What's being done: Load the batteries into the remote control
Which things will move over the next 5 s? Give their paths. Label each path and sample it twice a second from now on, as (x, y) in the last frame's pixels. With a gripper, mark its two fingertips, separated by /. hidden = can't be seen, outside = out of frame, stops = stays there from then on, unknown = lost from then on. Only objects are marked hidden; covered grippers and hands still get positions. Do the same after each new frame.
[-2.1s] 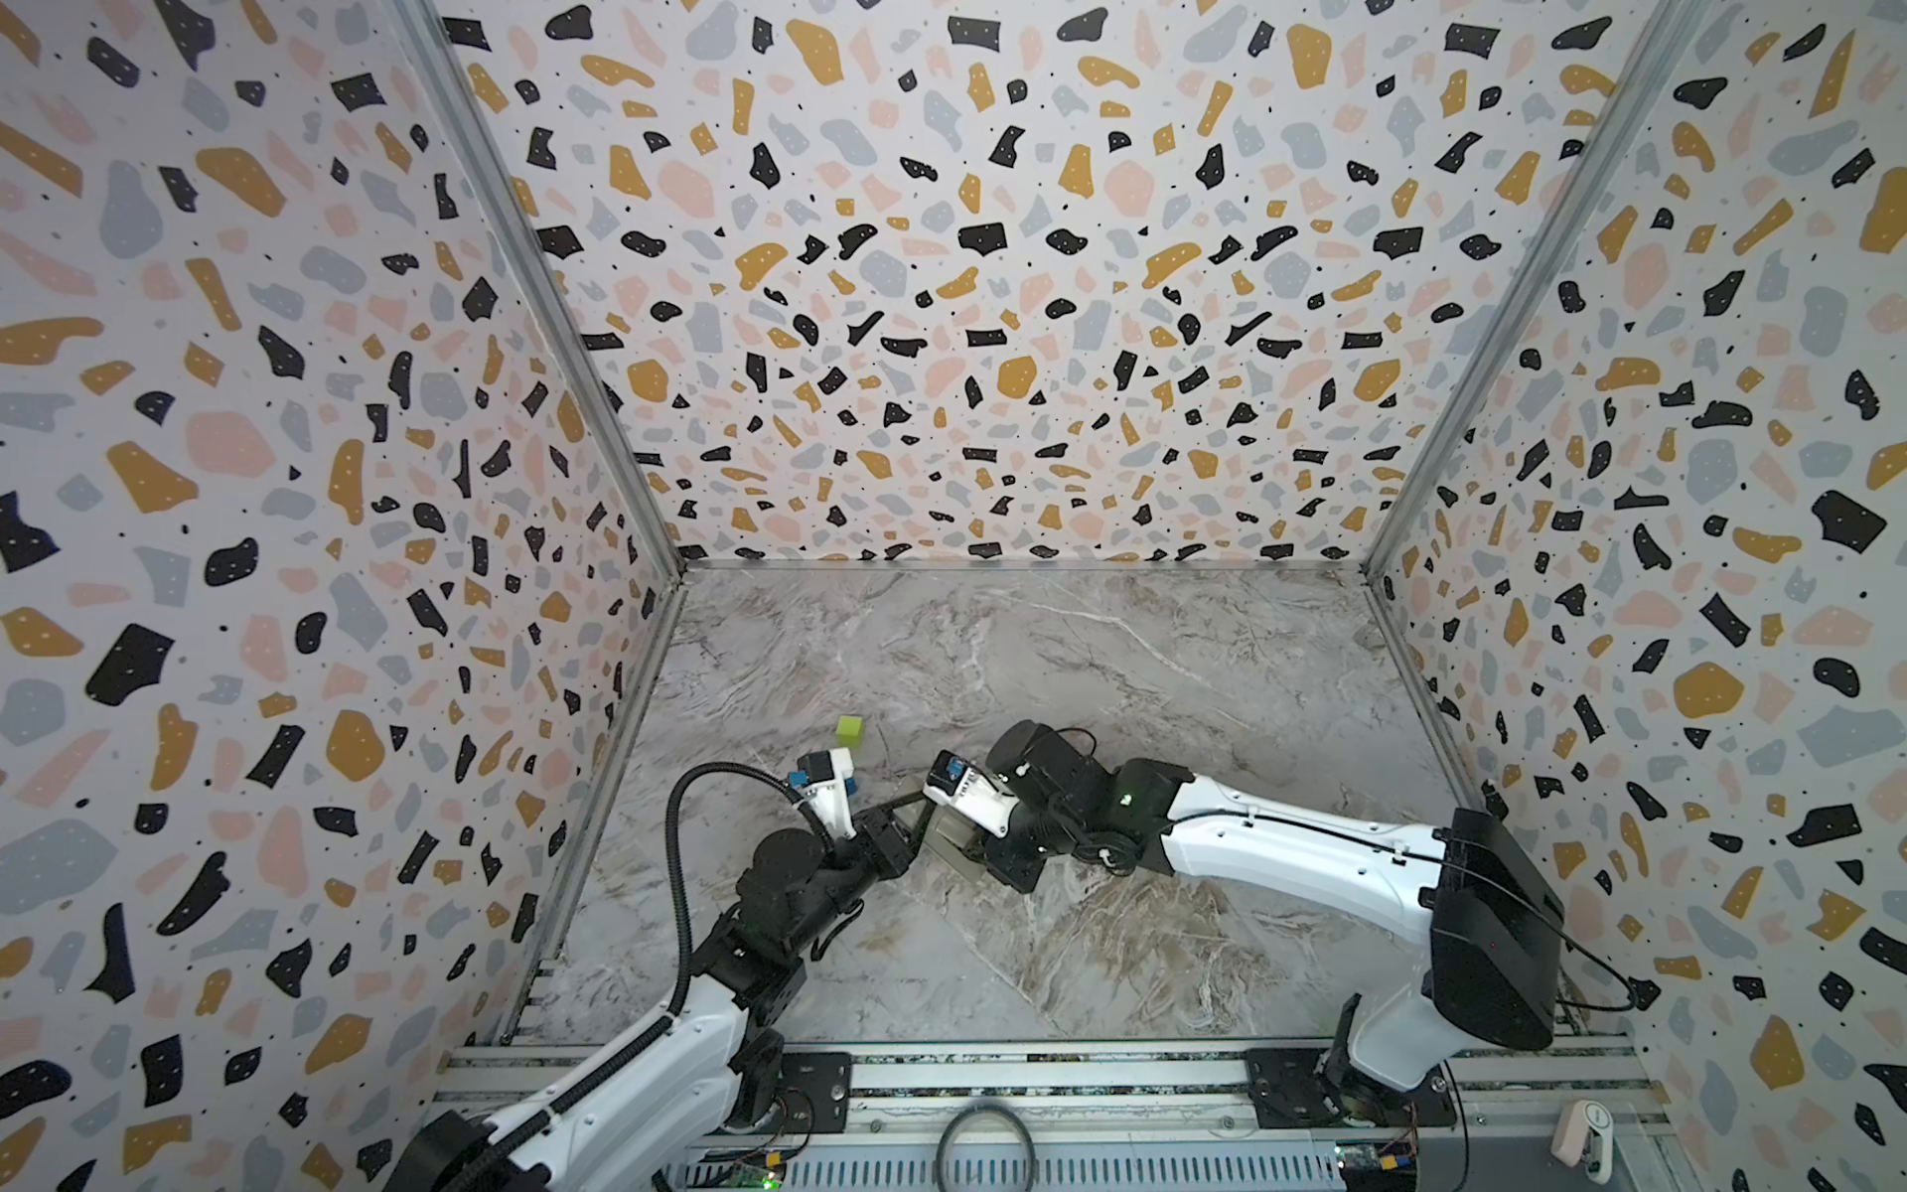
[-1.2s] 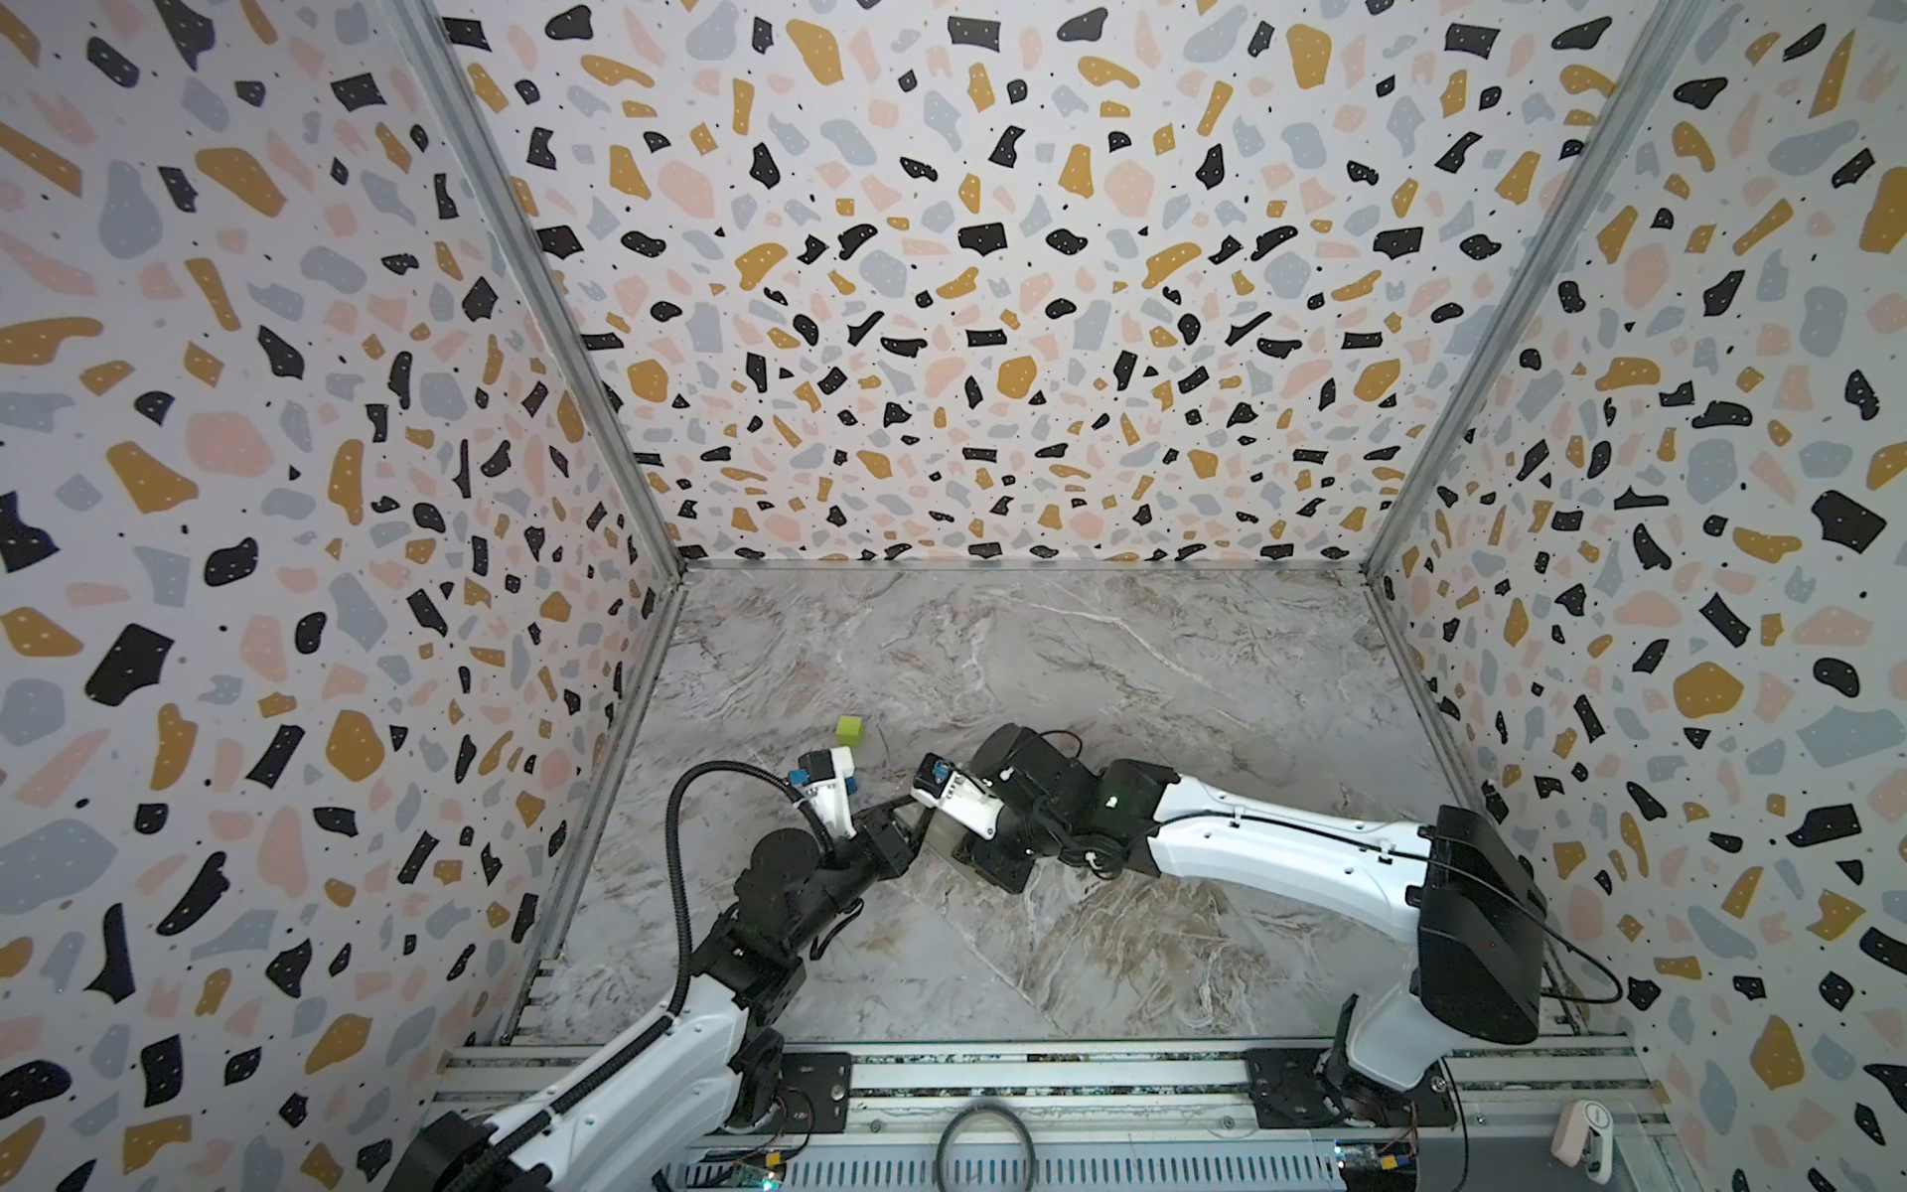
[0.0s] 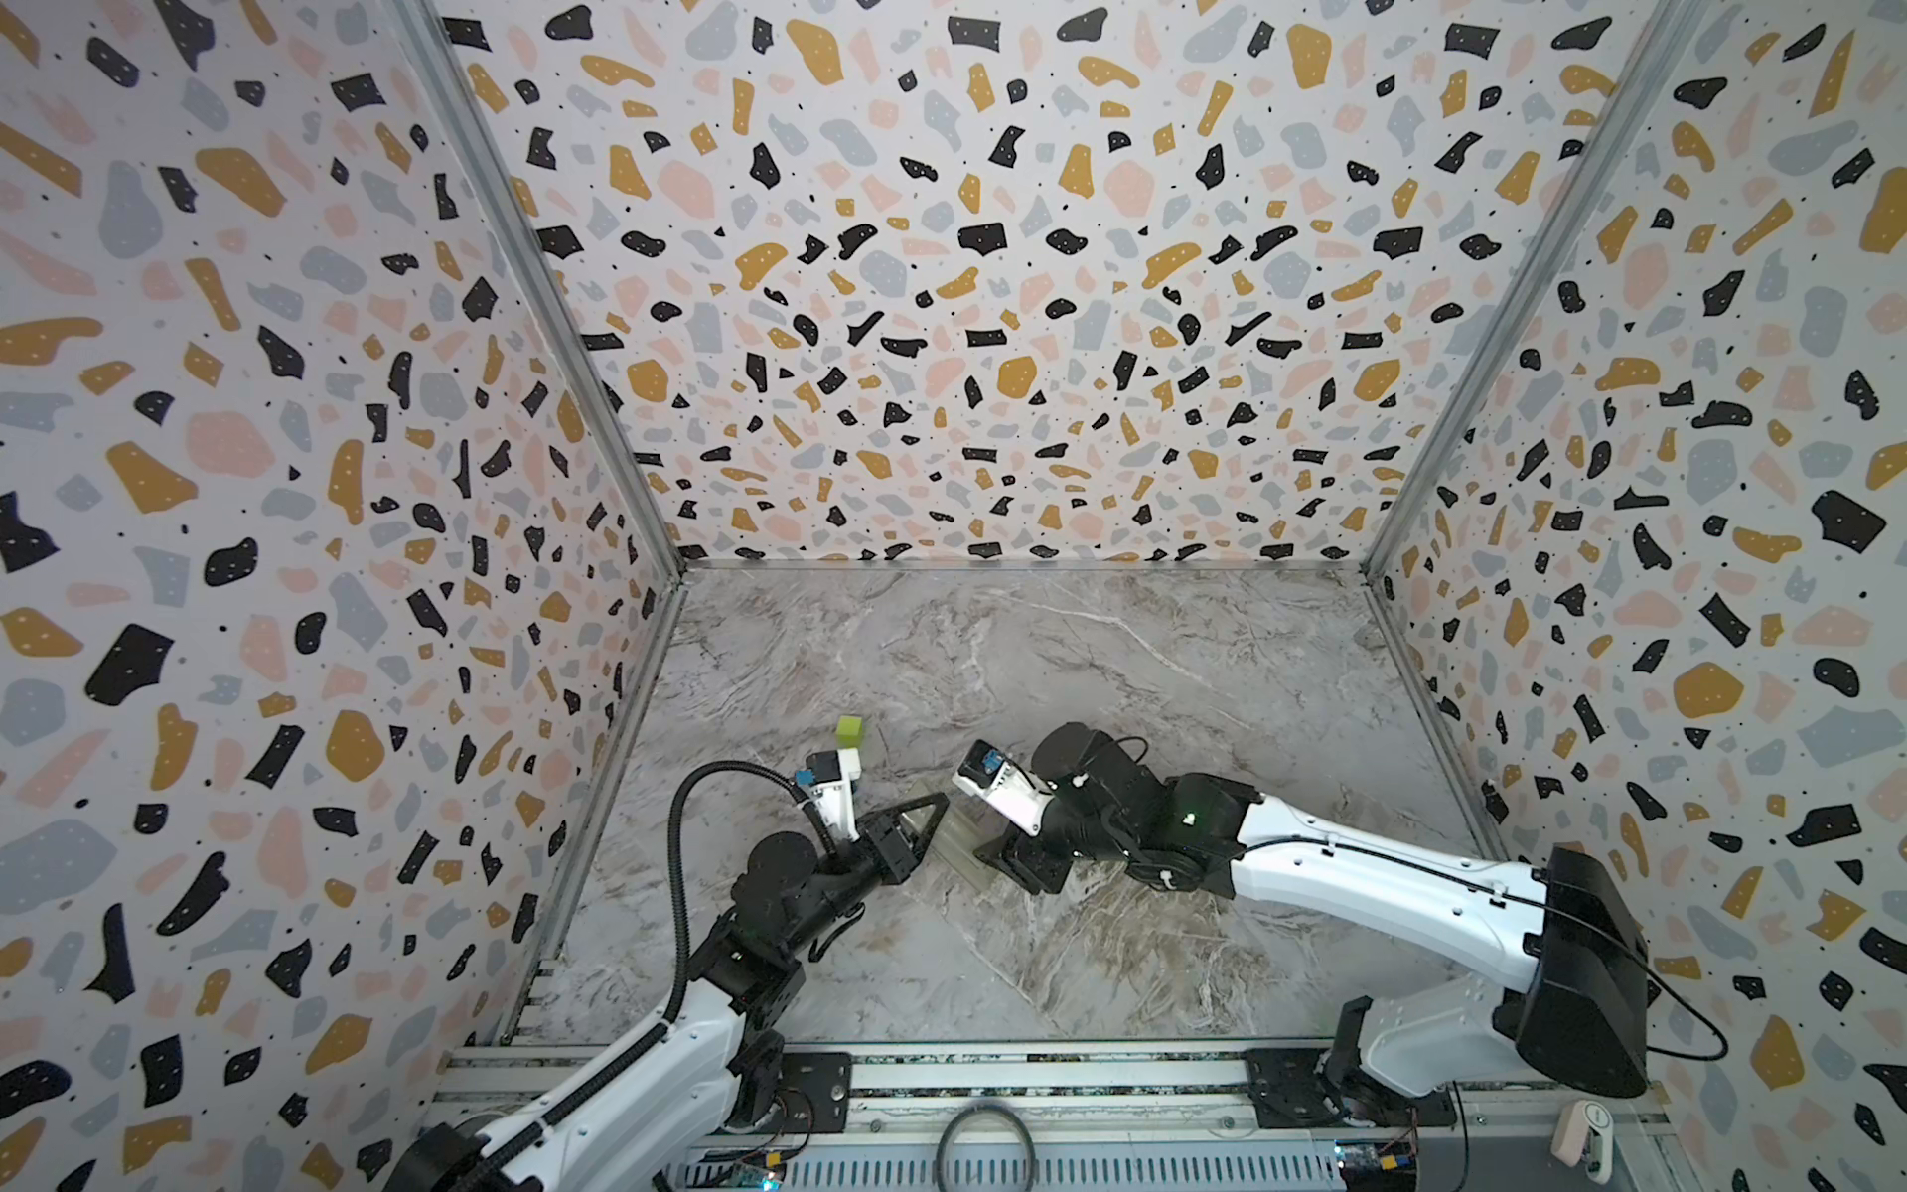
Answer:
white remote control: (968, 840) (971, 840) (965, 840) (965, 840) (967, 834) (963, 826) (968, 820) (1002, 778) (1009, 781) (1011, 791) (1014, 797)
robot's left gripper: (939, 800)/(945, 799) (939, 800)/(945, 799) (938, 803)/(944, 801) (936, 804)/(943, 802) (934, 784)/(941, 782) (933, 784)/(940, 781) (933, 780)/(940, 777) (931, 772)/(970, 777) (976, 772)/(1006, 814) (1012, 765)/(1035, 819) (1025, 781)/(1039, 830)
robot's right gripper: (977, 854)/(1001, 805) (982, 849)/(1006, 805) (981, 853)/(1003, 811) (977, 854)/(1000, 807) (962, 857)/(992, 793) (958, 864)/(982, 813) (964, 853)/(982, 816) (1013, 828)/(1031, 795) (1023, 830)/(1025, 789) (1027, 859)/(1019, 816) (1030, 864)/(1017, 821)

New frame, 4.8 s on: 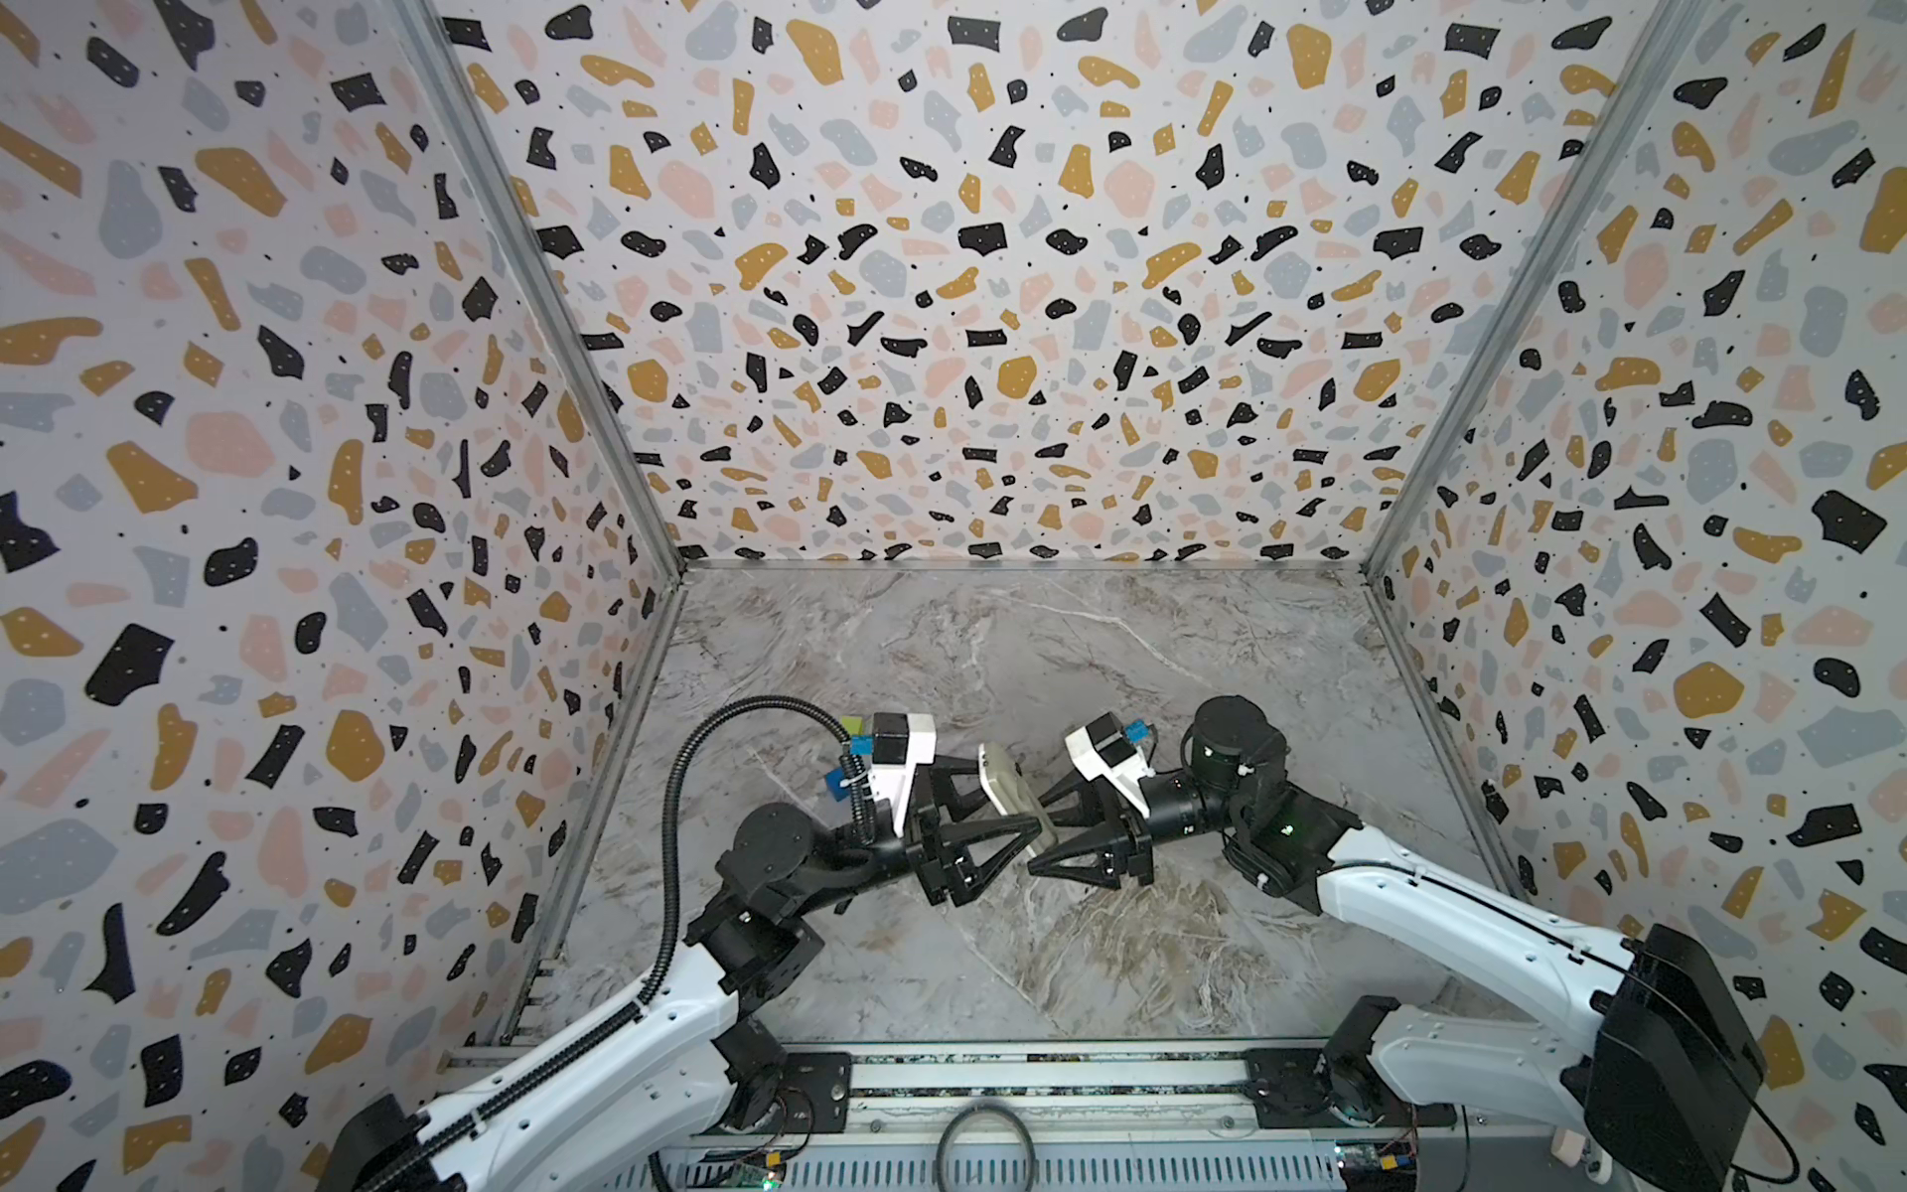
white remote control: (1013, 796) (1016, 799) (1016, 794) (992, 771) (970, 761) (959, 785) (948, 807) stops
robot's left gripper: (1020, 772)/(1037, 824) (1027, 787)/(1038, 824) (1027, 780)/(1040, 815) (993, 740)/(1019, 759) (955, 749)/(991, 753) (943, 770)/(980, 770) (934, 792)/(969, 790) (935, 796)/(970, 794) (937, 795)/(971, 792) (929, 799)/(977, 792) (896, 763)/(968, 756)
robot's right gripper: (1029, 864)/(1018, 821) (1031, 867)/(1016, 824) (1030, 867)/(1015, 820) (1036, 842)/(1041, 768) (1059, 798)/(1098, 738) (1063, 797)/(1108, 743) (1062, 800)/(1107, 744) (1061, 802)/(1107, 746) (1061, 803)/(1107, 747) (1066, 798)/(1113, 741) (1086, 787)/(1138, 735)

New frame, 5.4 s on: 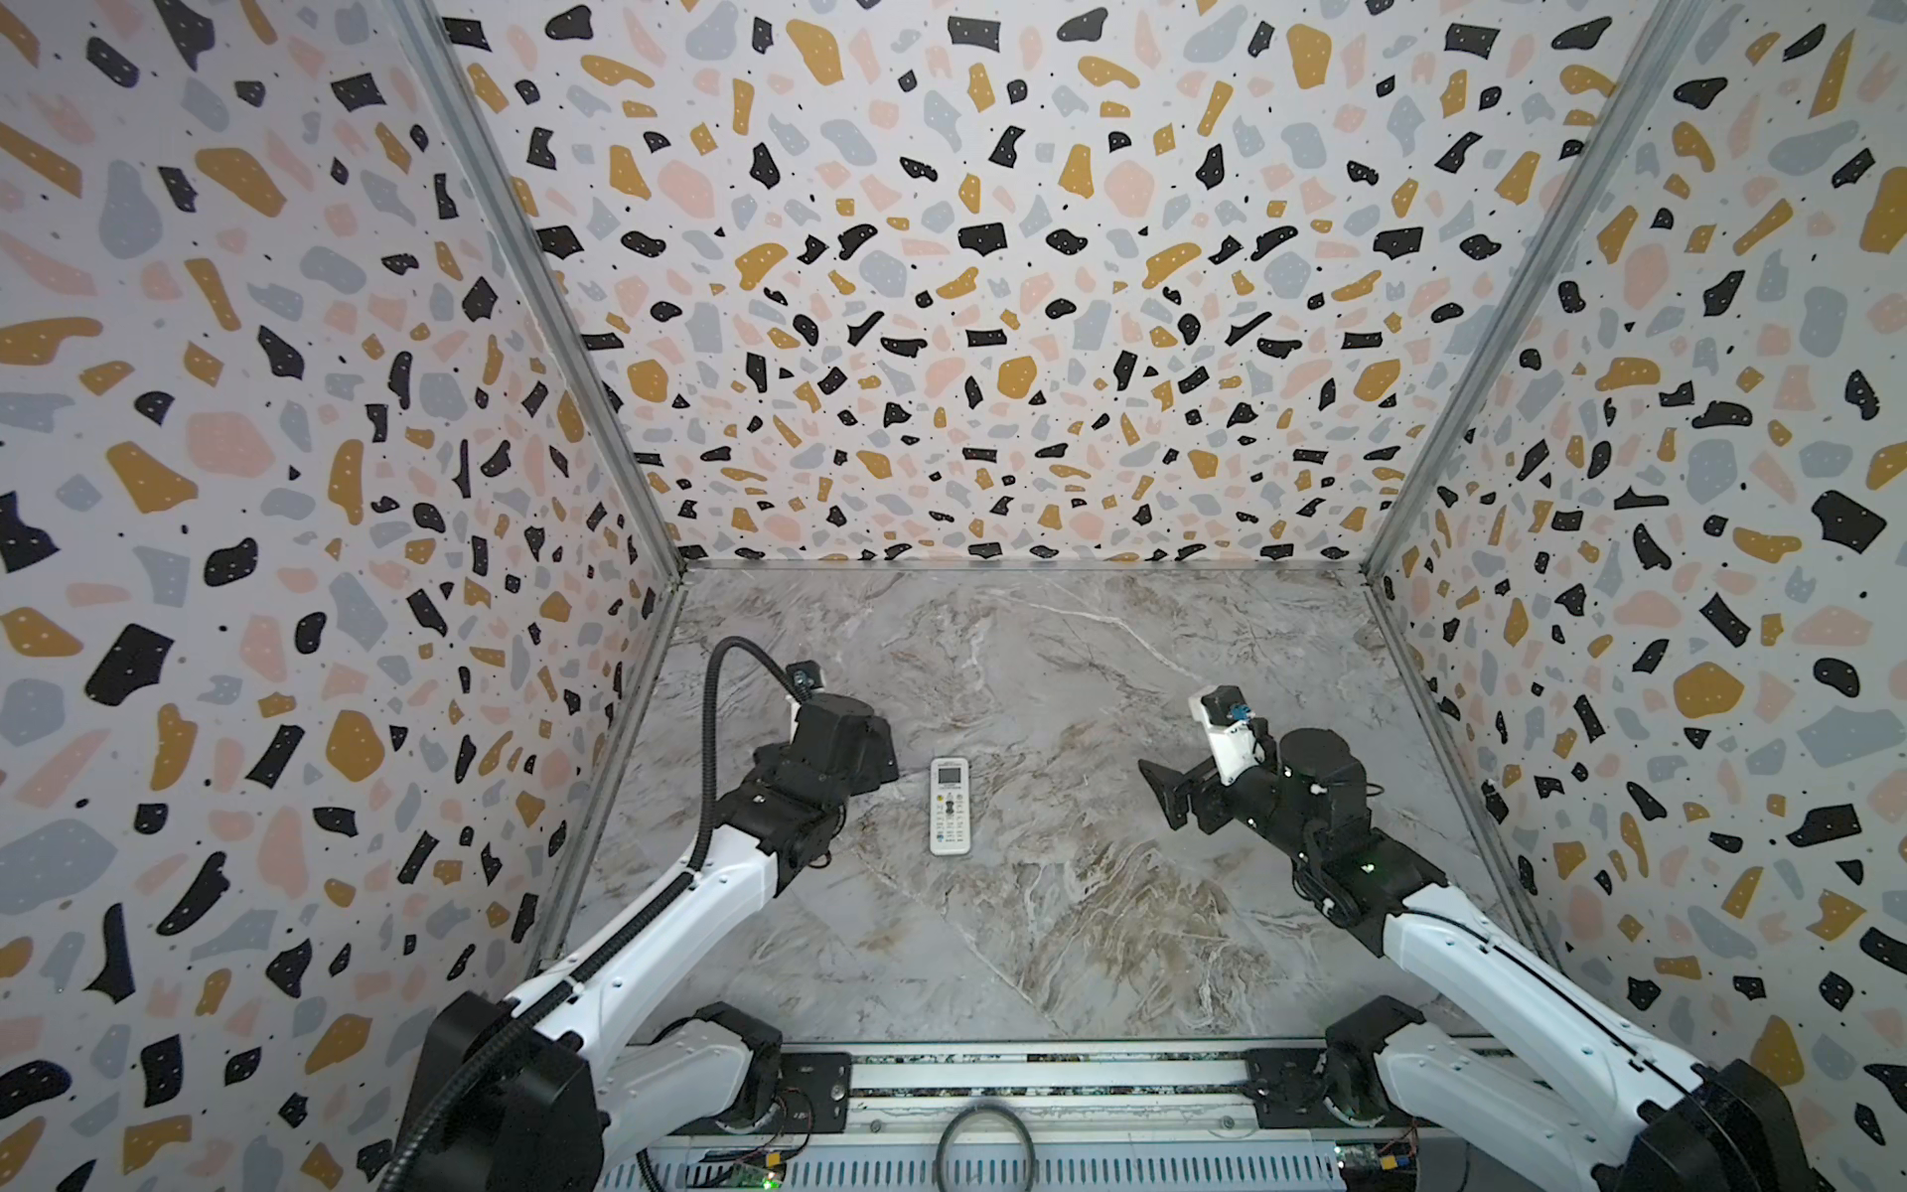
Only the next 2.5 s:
robot's left gripper: (798, 748)/(875, 730) (717, 763)/(795, 728) (697, 784)/(774, 747) (683, 800)/(759, 763) (692, 772)/(769, 740) (697, 762)/(774, 734)
robot's right gripper: (1144, 762)/(1206, 723) (1227, 740)/(1297, 728) (1262, 731)/(1336, 735) (1264, 749)/(1340, 751) (1247, 741)/(1319, 738) (1241, 733)/(1314, 728)

